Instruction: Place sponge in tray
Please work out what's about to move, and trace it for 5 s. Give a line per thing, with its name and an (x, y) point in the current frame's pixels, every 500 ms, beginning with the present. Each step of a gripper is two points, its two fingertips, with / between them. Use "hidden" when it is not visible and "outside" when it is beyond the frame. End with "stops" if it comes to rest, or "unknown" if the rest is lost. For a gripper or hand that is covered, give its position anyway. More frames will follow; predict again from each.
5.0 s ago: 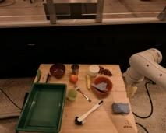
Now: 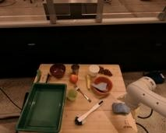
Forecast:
blue sponge: (121, 108) (121, 108) (120, 108) (120, 108) (119, 108) (119, 108) (119, 108) (118, 108) stops
robot's right gripper: (134, 117)/(119, 101) (135, 117)/(119, 101) (135, 117)/(119, 102) (134, 118)/(118, 103) (133, 119)/(117, 104) (131, 120)/(115, 105) (130, 120)/(114, 107) (129, 121)/(113, 107) (129, 121)/(113, 108) stops

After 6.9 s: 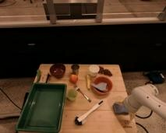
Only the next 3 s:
blue sponge: (122, 109) (122, 109) (122, 109) (121, 108) (119, 107) (117, 105) (115, 104)
robot's right gripper: (131, 119)/(116, 104) (130, 119)/(117, 103) (127, 115)/(121, 107) (124, 110)/(124, 109) (124, 107)/(124, 106) (119, 103)/(118, 102) (115, 102)/(114, 101)

